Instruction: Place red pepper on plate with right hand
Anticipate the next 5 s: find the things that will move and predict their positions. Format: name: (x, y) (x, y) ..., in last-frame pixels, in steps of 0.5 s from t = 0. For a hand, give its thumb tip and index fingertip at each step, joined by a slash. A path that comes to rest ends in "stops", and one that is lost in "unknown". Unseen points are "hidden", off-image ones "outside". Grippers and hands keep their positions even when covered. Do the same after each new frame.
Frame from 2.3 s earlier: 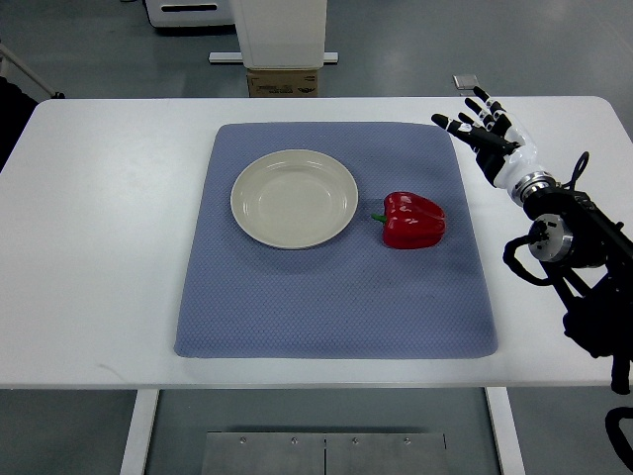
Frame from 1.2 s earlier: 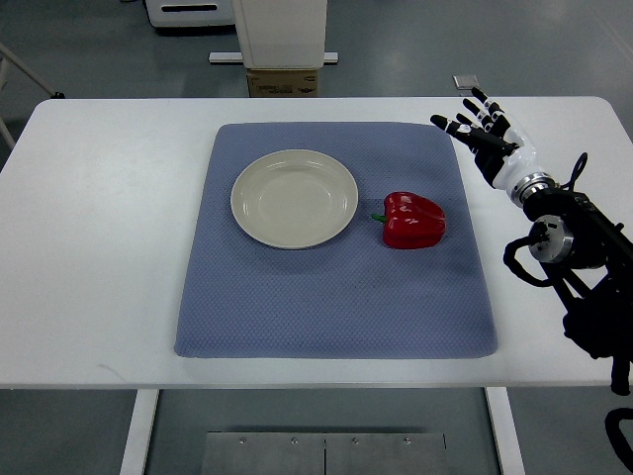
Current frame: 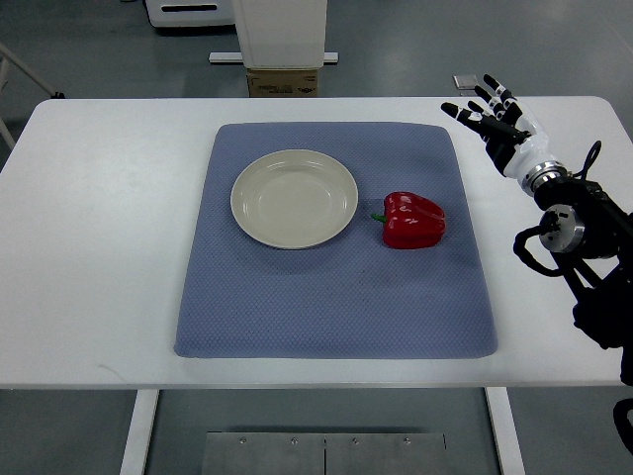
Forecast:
black and white robot hand: (442, 105)/(485, 76) (450, 98)/(492, 73) (445, 109)/(485, 80) (428, 132)/(456, 78) (405, 173)/(412, 99) (391, 212)/(379, 128) (396, 235)/(375, 153) (403, 247)/(380, 168) (409, 251)/(386, 175) (409, 248)/(386, 183) (409, 245)/(387, 190)

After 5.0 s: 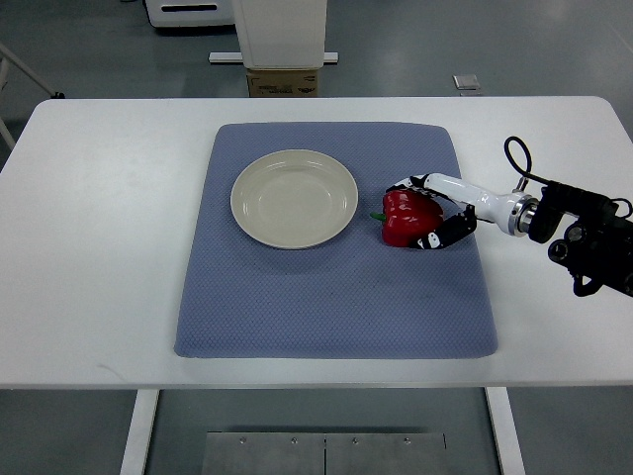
red bell pepper: (410, 219) (404, 195) (397, 170) (349, 174) (309, 175) (295, 177) (302, 188) (307, 195) (313, 200) stops
black and white robot hand: (409, 245)/(387, 190) (402, 221)/(384, 164) (395, 197)/(382, 139) (346, 199)/(335, 141) (305, 200)/(297, 142) (290, 202)/(288, 145) (297, 212)/(298, 156) (299, 222)/(297, 156) (301, 231)/(294, 153) (286, 194)/(291, 116) (336, 131)/(364, 67)

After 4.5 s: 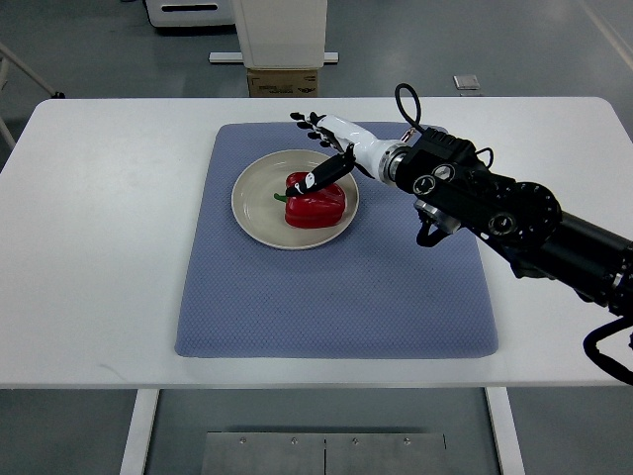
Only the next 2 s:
black and white robot hand: (286, 193)/(291, 115) (337, 130)/(365, 67) (369, 114)/(403, 68) (400, 99)/(441, 69) (431, 83)/(478, 70)

